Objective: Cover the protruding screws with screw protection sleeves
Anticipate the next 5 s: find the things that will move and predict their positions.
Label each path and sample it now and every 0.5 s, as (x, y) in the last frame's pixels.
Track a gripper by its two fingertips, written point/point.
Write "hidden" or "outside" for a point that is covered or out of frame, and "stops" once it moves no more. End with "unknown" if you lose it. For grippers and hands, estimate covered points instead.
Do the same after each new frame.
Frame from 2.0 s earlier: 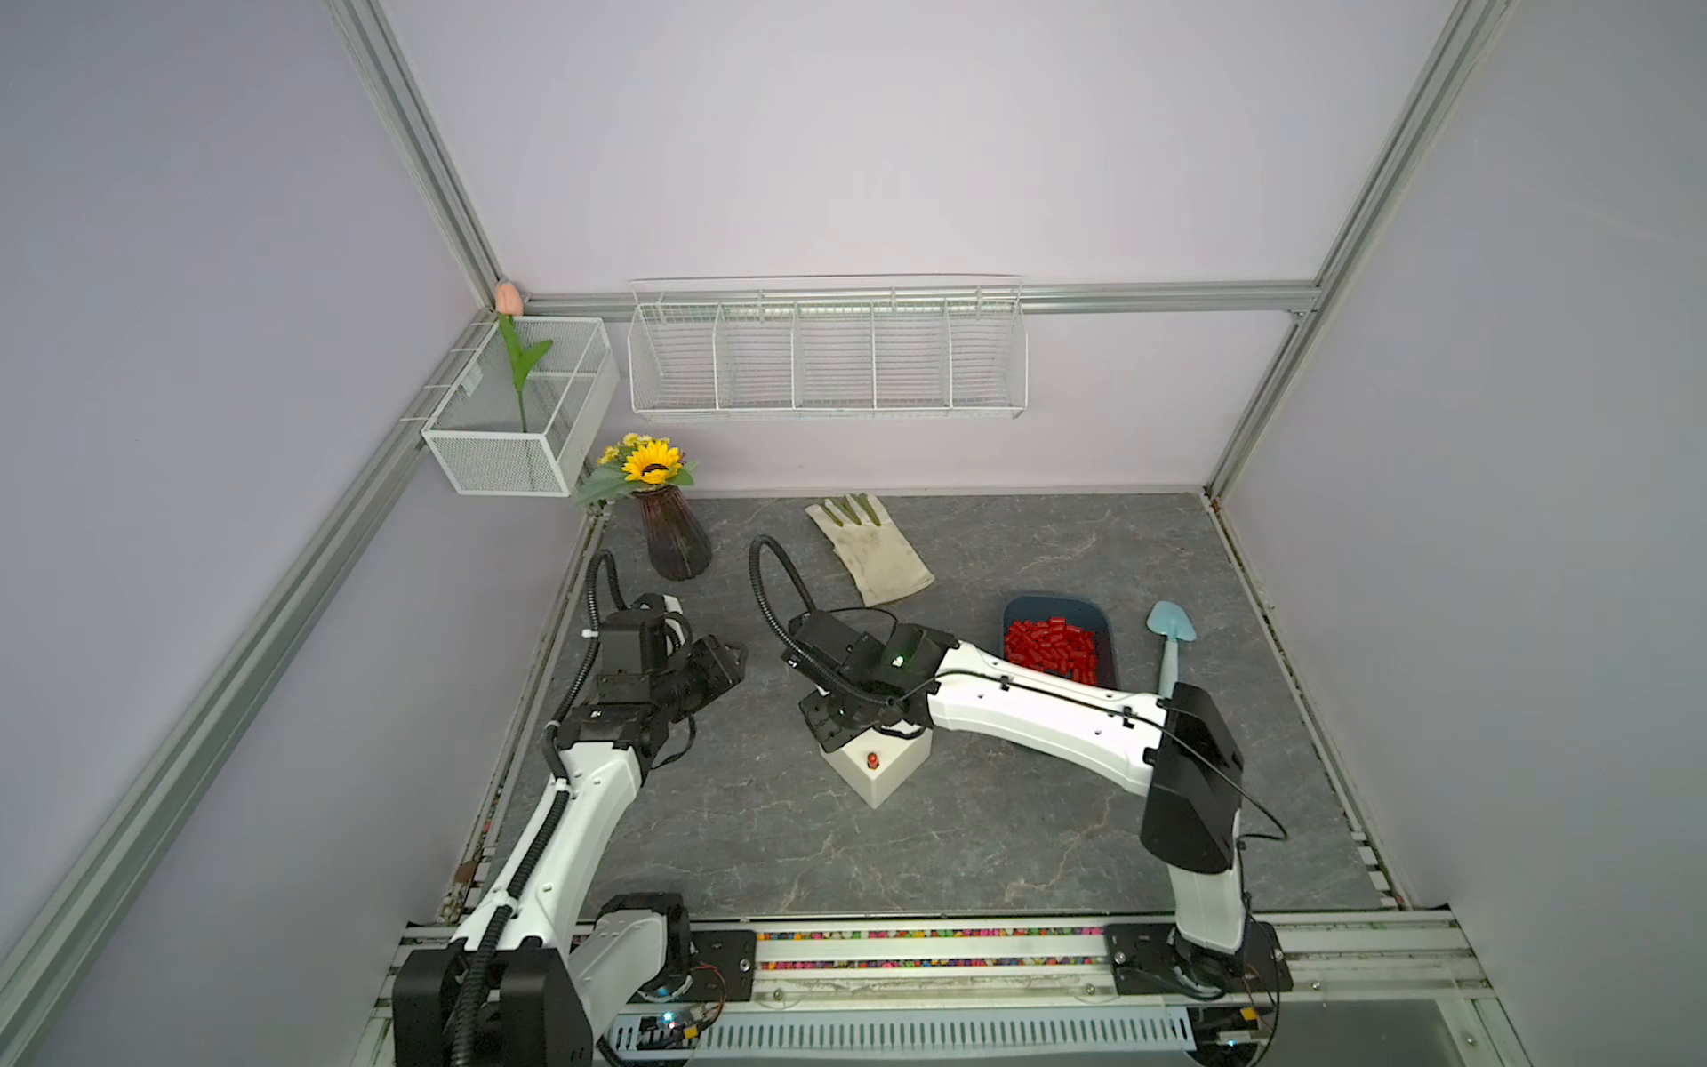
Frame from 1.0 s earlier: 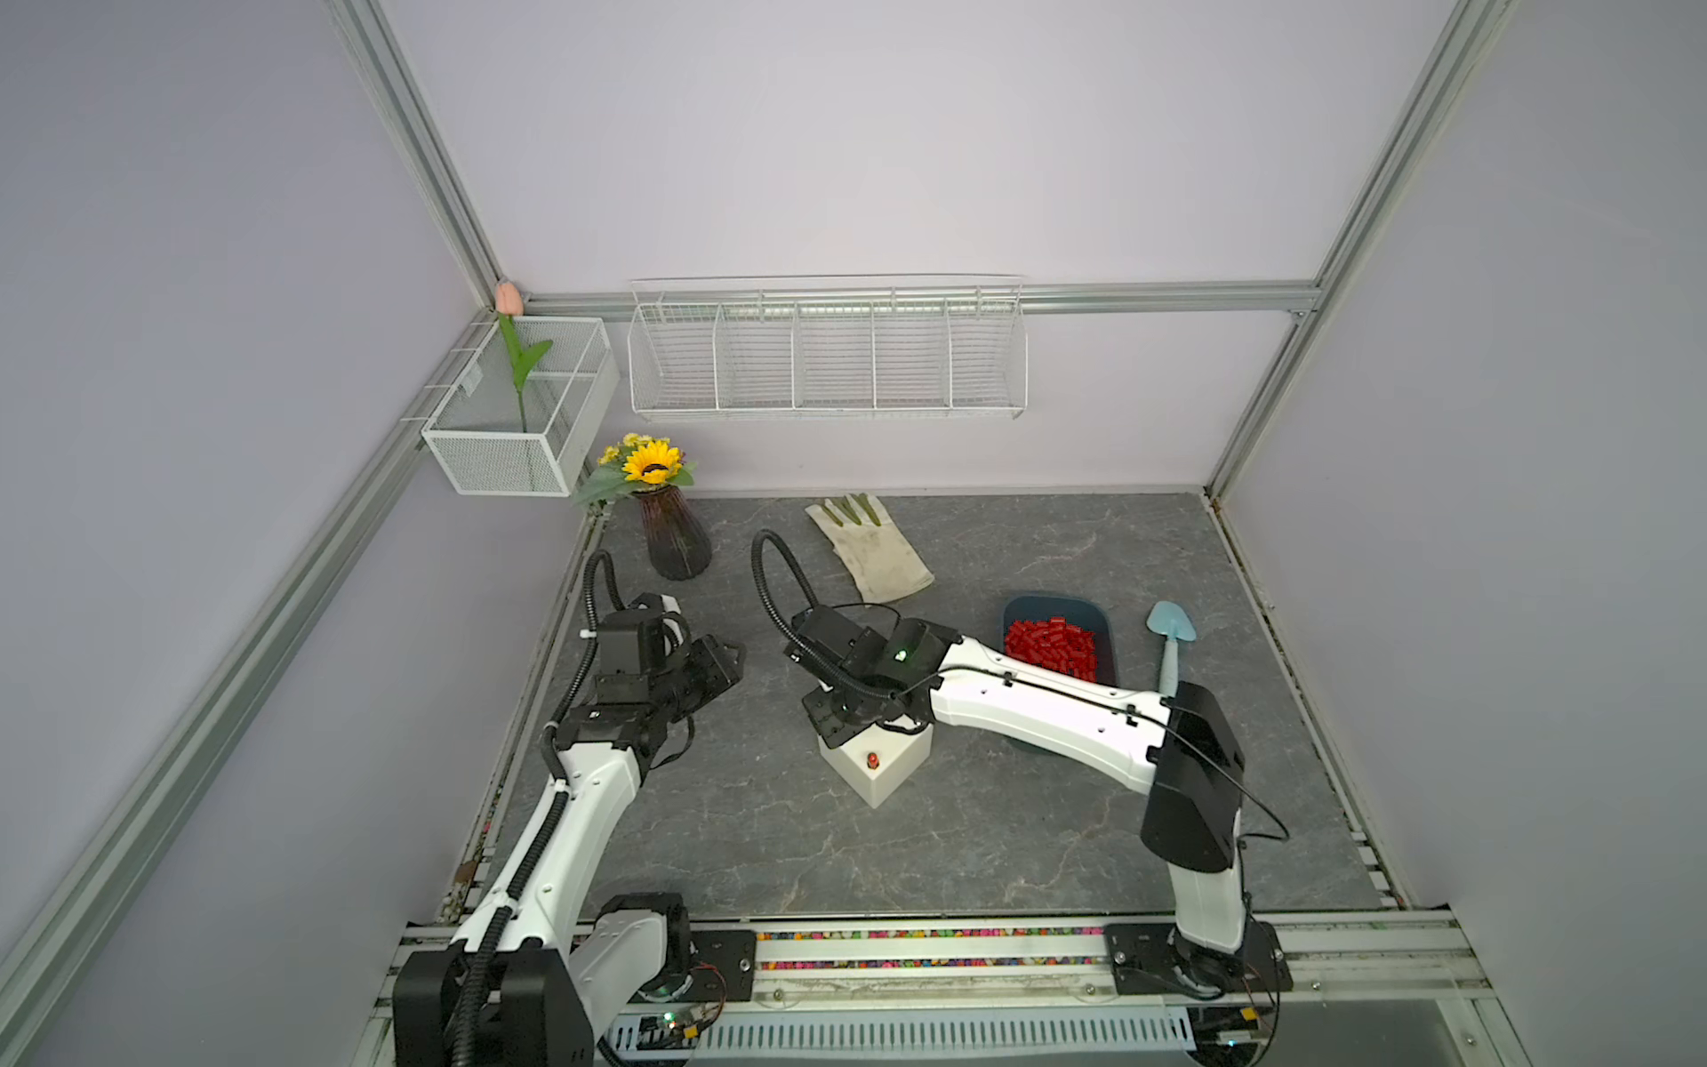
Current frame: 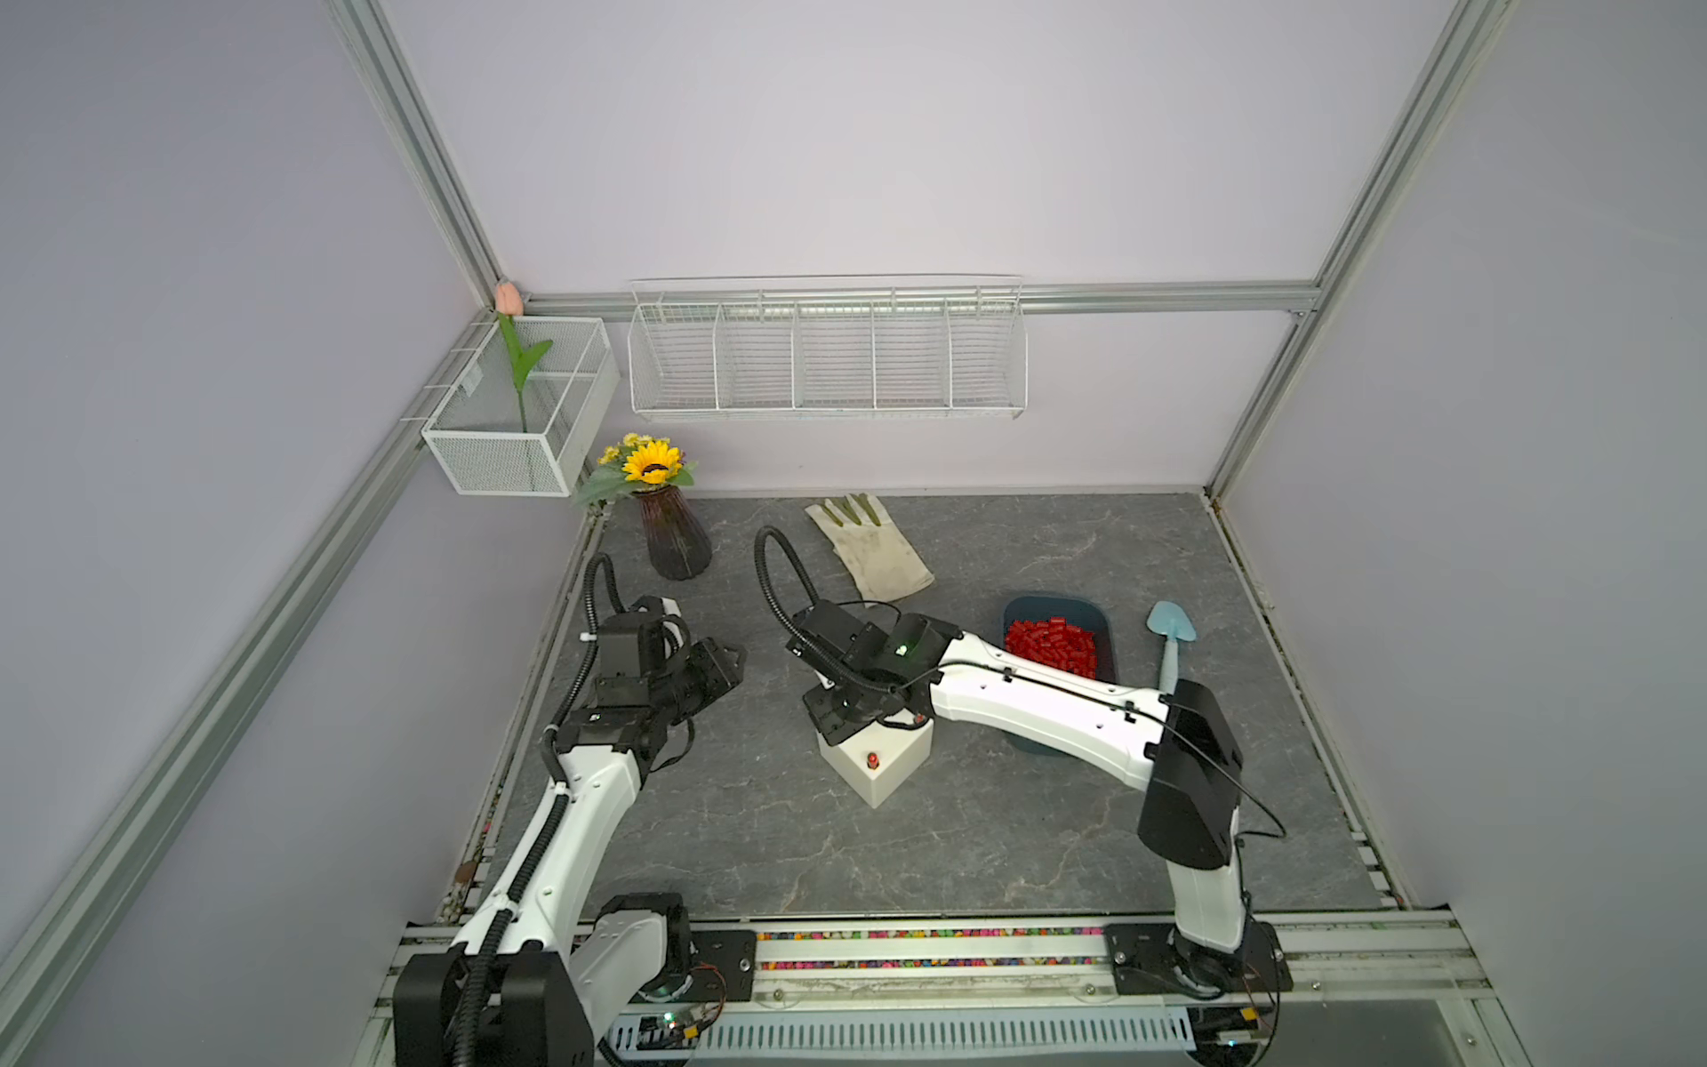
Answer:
robot's left gripper: (720, 668)/(743, 652) (719, 669)/(742, 652) (719, 669)/(743, 652) (719, 669)/(742, 651) (708, 654)/(740, 628) (671, 649)/(725, 612) (638, 639)/(700, 604) (601, 652)/(669, 620) (611, 651)/(676, 625) (624, 637)/(689, 615) (639, 629)/(704, 613)
robot's right gripper: (828, 713)/(836, 708) (827, 716)/(834, 711) (825, 716)/(835, 711) (821, 701)/(838, 691) (876, 650)/(912, 634) (999, 616)/(1064, 607) (1100, 613)/(1169, 618) (1129, 619)/(1197, 628) (1157, 616)/(1226, 631) (1173, 629)/(1238, 649) (1158, 633)/(1220, 650)

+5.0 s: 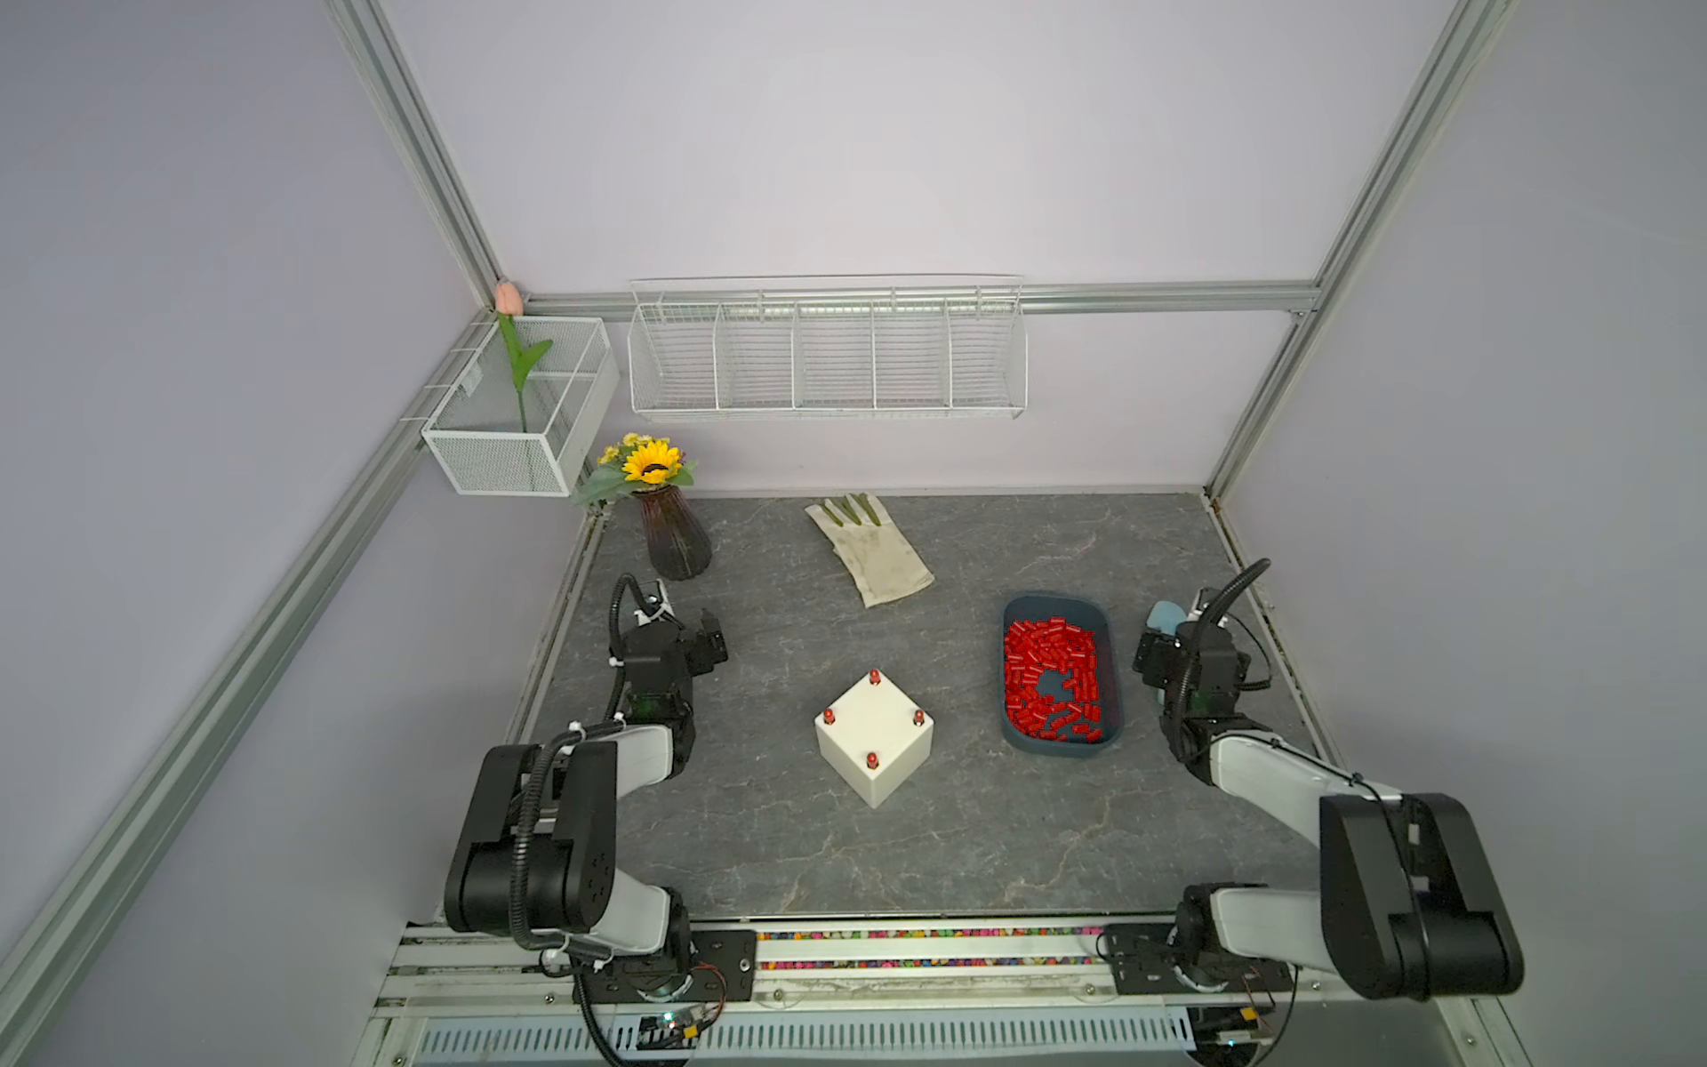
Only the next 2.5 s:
robot's right gripper: (1157, 632)/(1219, 649) (1145, 628)/(1205, 641) (1140, 625)/(1200, 637) (1130, 630)/(1188, 639) stops

